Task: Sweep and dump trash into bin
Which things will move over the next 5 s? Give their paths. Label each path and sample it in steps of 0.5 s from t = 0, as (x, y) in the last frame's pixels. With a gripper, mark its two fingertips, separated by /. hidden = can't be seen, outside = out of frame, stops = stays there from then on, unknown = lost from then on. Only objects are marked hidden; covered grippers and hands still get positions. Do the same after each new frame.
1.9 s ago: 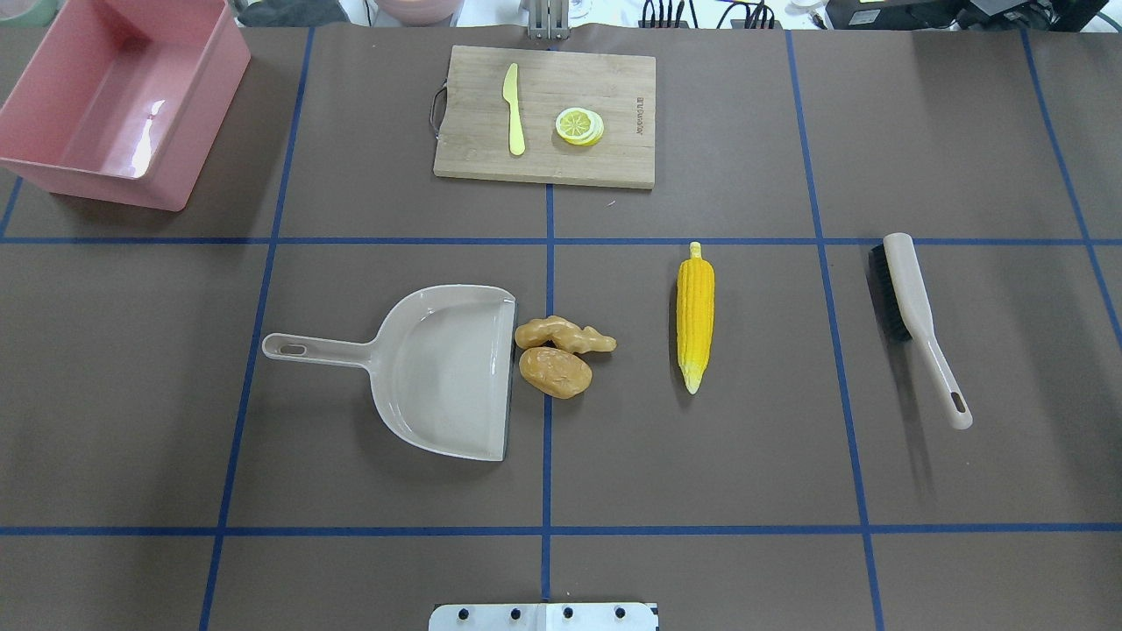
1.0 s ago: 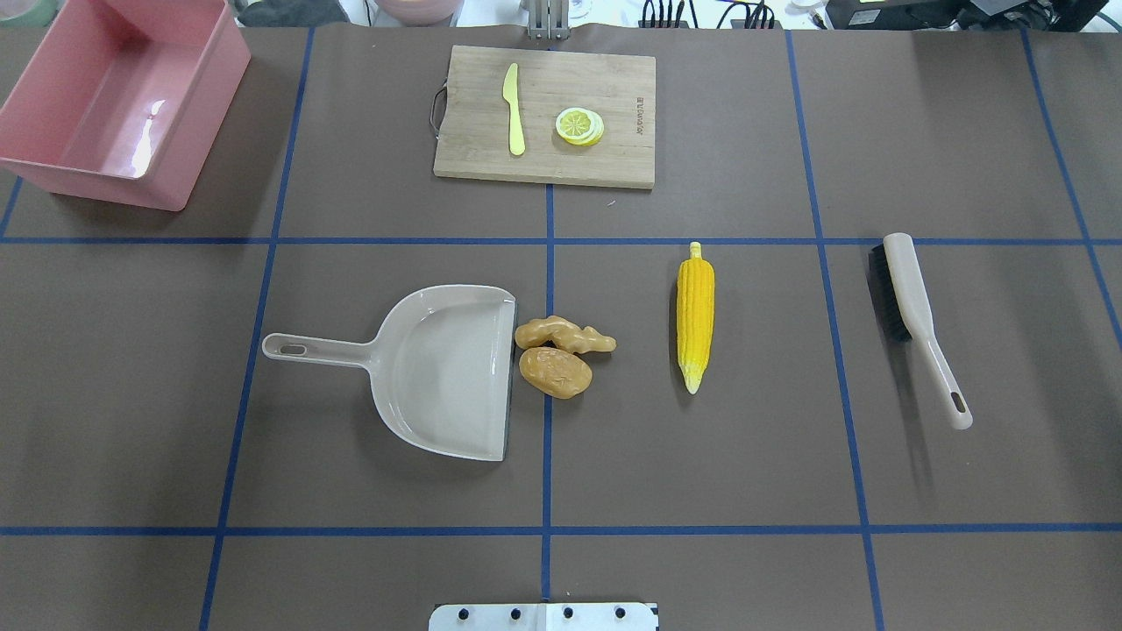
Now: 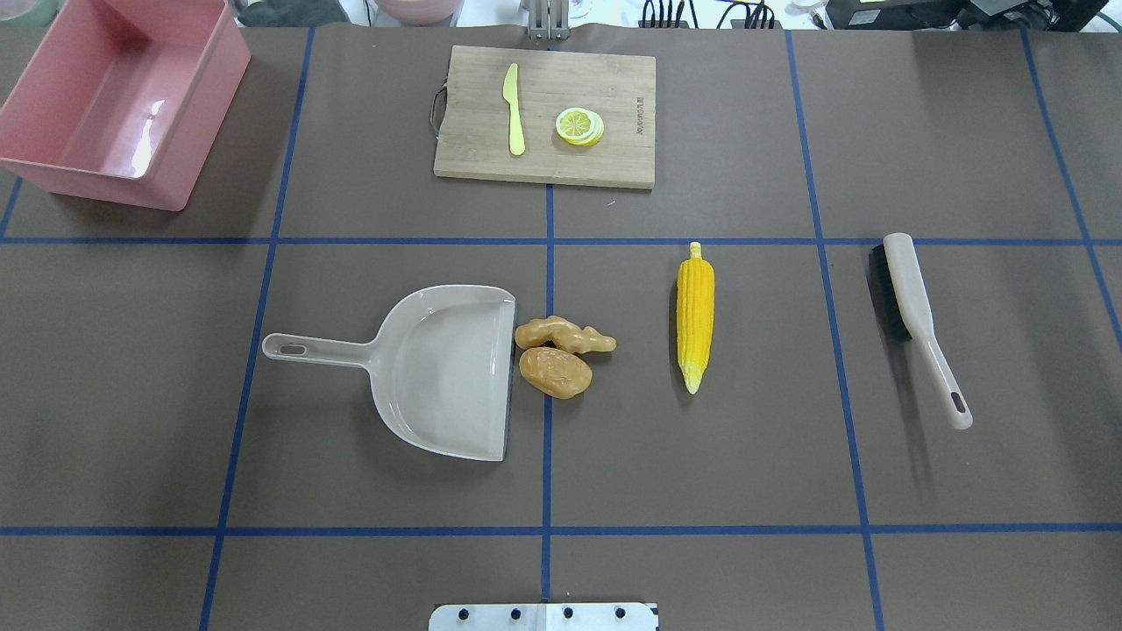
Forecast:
white brush with black bristles: (917, 319) (917, 319) (917, 319) (917, 319) (917, 319) (917, 319) (917, 319) (917, 319) (919, 313) (909, 292) (861, 282)
robot's left gripper: outside outside outside outside (23, 264)/(59, 311) (128, 282)/(155, 339) (216, 322)/(223, 392) (264, 316)/(259, 392) (287, 306)/(279, 378) (321, 296)/(313, 364) (323, 299)/(316, 364)
robot's right gripper: outside outside (1089, 218)/outside (987, 274)/(1059, 273) (944, 313)/(1011, 309) (894, 344)/(958, 343) (888, 370)/(951, 367) (902, 383)/(955, 381) (916, 384)/(934, 383) (921, 358)/(939, 358) (847, 345)/(867, 345)

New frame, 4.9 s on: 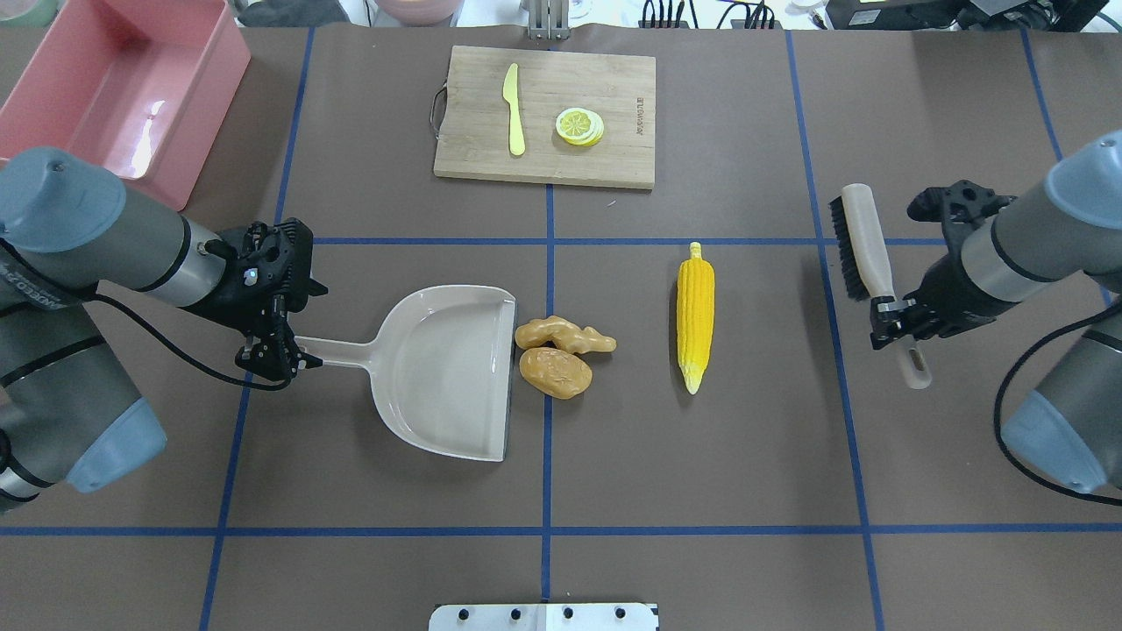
white brush with black bristles: (875, 275) (820, 303) (765, 330) (721, 335) (679, 335) (639, 353) (600, 372) (571, 375) (543, 372) (514, 371) (495, 369)
yellow corn cob: (696, 317) (696, 317) (696, 317) (680, 319) (640, 323) (602, 327) (565, 330) (537, 331) (512, 326) (489, 323) (486, 323)
tan ginger root: (563, 335) (563, 335) (563, 335) (563, 335) (563, 335) (544, 332) (521, 330) (497, 331) (473, 337) (449, 342) (439, 344)
brown potato: (556, 372) (556, 372) (556, 372) (556, 372) (556, 372) (545, 378) (530, 388) (509, 407) (488, 415) (475, 421) (476, 422)
robot's left gripper: (324, 297)/(317, 362) (321, 310)/(315, 373) (331, 323)/(324, 385) stops
robot's right gripper: (872, 346)/(891, 345) (806, 375)/(825, 373) (769, 403)/(789, 401) (722, 401)/(741, 399) (675, 397)/(693, 397) (626, 414)/(645, 415) (585, 440)/(604, 441) (554, 442)/(573, 444) (517, 435)/(535, 438) (484, 435)/(503, 439) (452, 435)/(471, 441)

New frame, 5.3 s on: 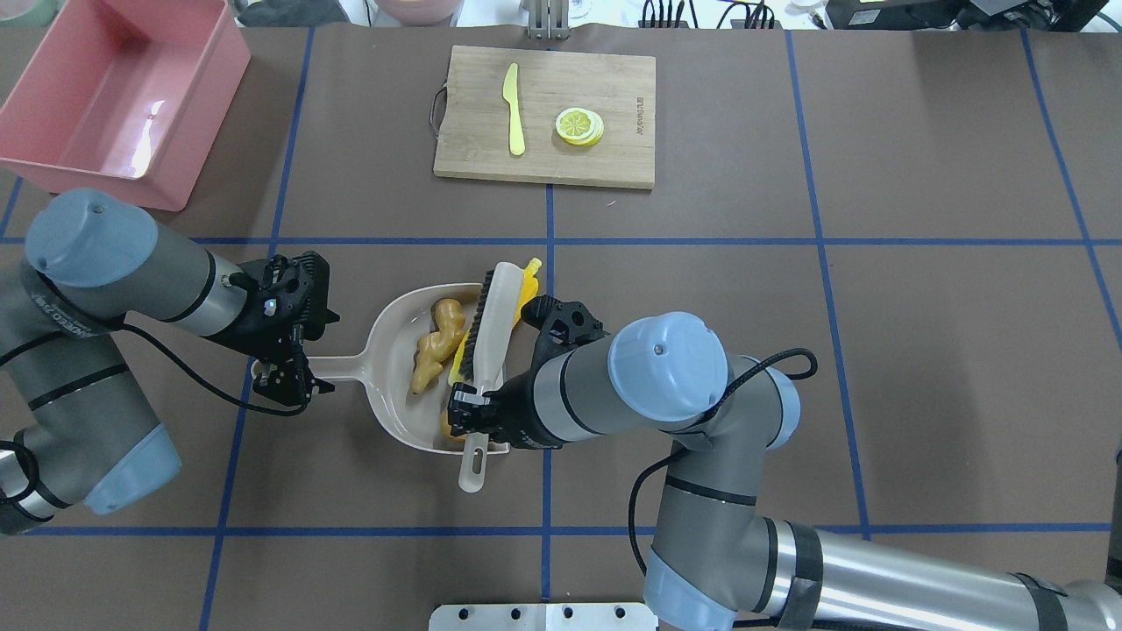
white brush with black bristles: (489, 365) (541, 338) (623, 335) (680, 337) (644, 345) (606, 355) (568, 364) (532, 372) (519, 370) (512, 366) (511, 359)
yellow corn cob: (493, 324) (532, 346) (542, 355) (542, 354) (528, 358) (514, 362) (492, 368) (466, 375) (457, 375) stops
robot's left gripper: (335, 324)/(329, 388) (335, 325)/(329, 388) (329, 329)/(325, 391) (314, 341)/(310, 401) (312, 342)/(308, 401) (307, 344)/(304, 404) (308, 344)/(305, 404) (308, 344)/(304, 404) (308, 344)/(304, 404) stops
robot's right gripper: (452, 430)/(471, 436) (504, 404)/(525, 411) (625, 411)/(647, 412) (686, 410)/(707, 407) (675, 410)/(695, 406) (619, 425)/(638, 420) (565, 429)/(585, 426) (527, 440)/(547, 439) (505, 441)/(525, 441) (489, 440)/(510, 441) (483, 434)/(504, 436)

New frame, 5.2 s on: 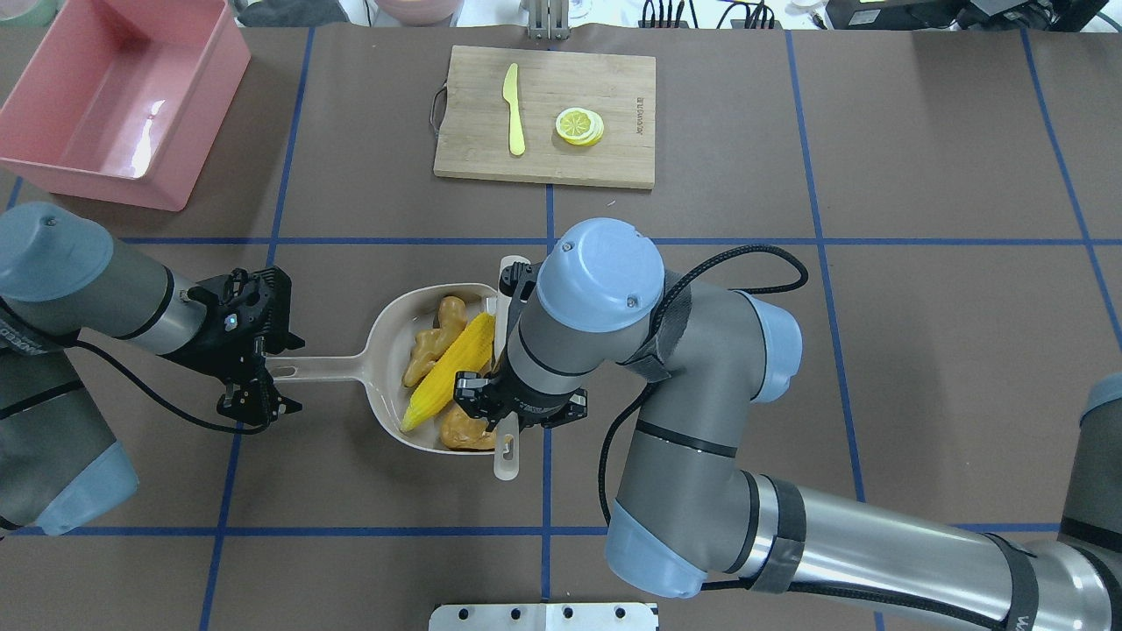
white dustpan: (423, 370) (423, 370) (423, 371) (424, 371) (429, 366) (441, 358) (413, 300) (364, 220) (185, 132) (48, 117) (0, 122)
white brush with black bristles: (510, 358) (557, 320) (609, 298) (669, 308) (725, 316) (778, 312) (851, 322) (934, 341) (1018, 360) (1080, 390) (1108, 413)
yellow corn cob: (454, 368) (455, 367) (456, 366) (456, 365) (462, 361) (473, 354) (448, 294) (402, 213) (215, 115) (59, 86) (0, 84)
tan ginger root: (435, 340) (435, 340) (435, 341) (435, 341) (440, 337) (450, 330) (421, 274) (368, 198) (173, 123) hidden hidden
brown potato: (477, 428) (477, 428) (478, 428) (479, 427) (486, 421) (499, 413) (476, 352) (432, 269) (261, 159) (115, 116) (52, 108)
robot's left gripper: (300, 348)/(296, 407) (300, 350)/(296, 405) (301, 359)/(299, 399) (302, 368)/(300, 392) (305, 366)/(304, 390) (317, 363)/(317, 387) (325, 347)/(326, 371) (232, 251)/(238, 275) (47, 190)/(62, 209) outside outside
robot's right gripper: (487, 427)/(509, 430) (520, 388)/(542, 392) (592, 369)/(614, 372) (664, 384)/(686, 386) (725, 394)/(747, 393) (779, 386)/(801, 383) (859, 395)/(882, 391) (947, 420)/(969, 416) (1028, 432)/(1049, 430) (1098, 464)/(1118, 462) outside

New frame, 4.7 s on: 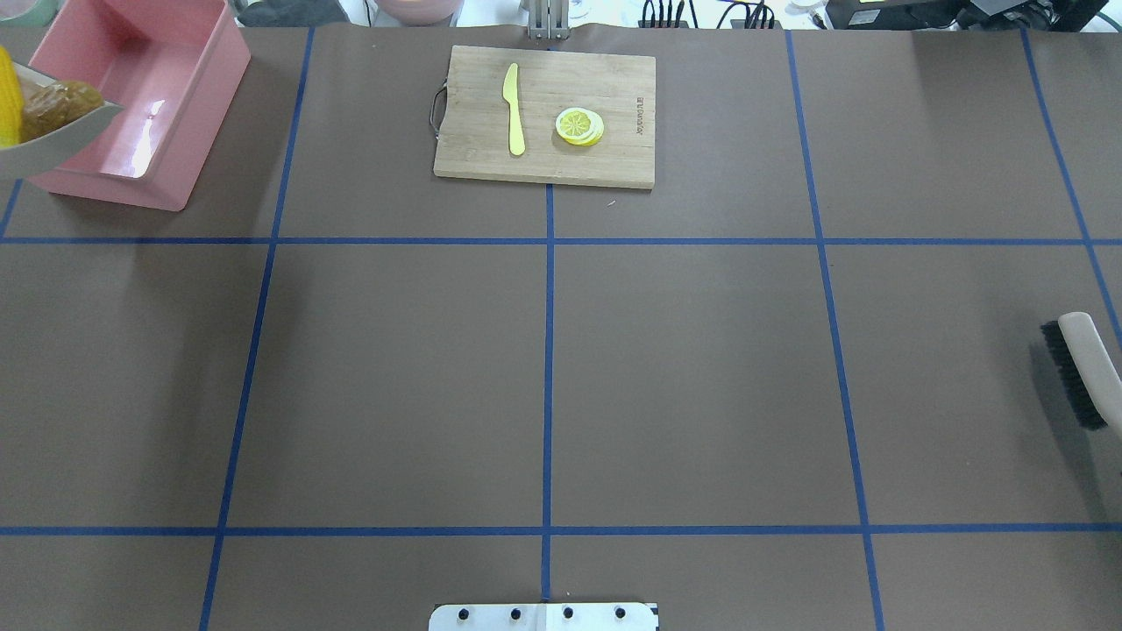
white dustpan: (0, 123) (0, 121) (0, 108) (0, 90) (0, 84) (0, 84) (20, 26) (151, 31) (329, 162) (395, 292) (397, 356)
white brush with black bristles: (1101, 407) (1114, 418) (1120, 429) stops
yellow corn cob: (0, 84) (0, 84) (2, 73) (54, 62) (149, 71) (163, 63) stops
tan ginger root: hidden hidden hidden hidden (103, 40) (116, 66) stops
brown potato: (58, 109) (47, 107) (45, 99) (49, 90) (82, 85) (108, 98) (93, 137) stops
robot's left gripper: outside outside outside outside outside outside outside outside (207, 124)/(207, 150) (276, 275)/(270, 300) (269, 329)/(260, 353)

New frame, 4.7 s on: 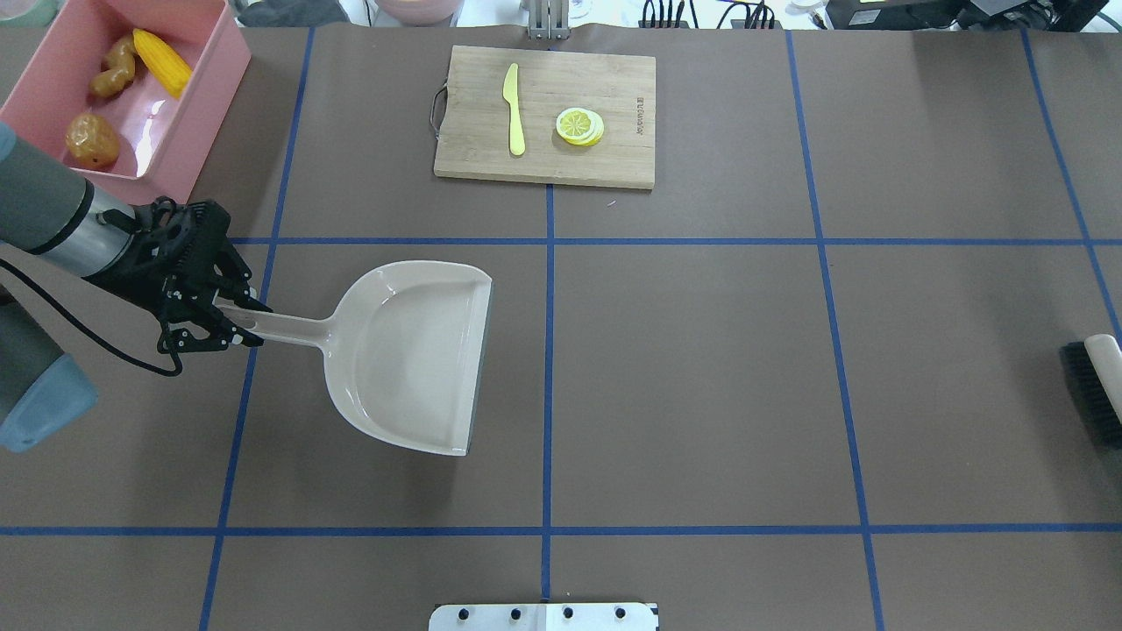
robot's left gripper: (269, 316)/(261, 341) (271, 328)/(263, 352) (288, 318)/(281, 340) (295, 310)/(289, 332) (295, 277)/(278, 338) (244, 228)/(240, 294) (75, 179)/(113, 233) outside outside outside outside

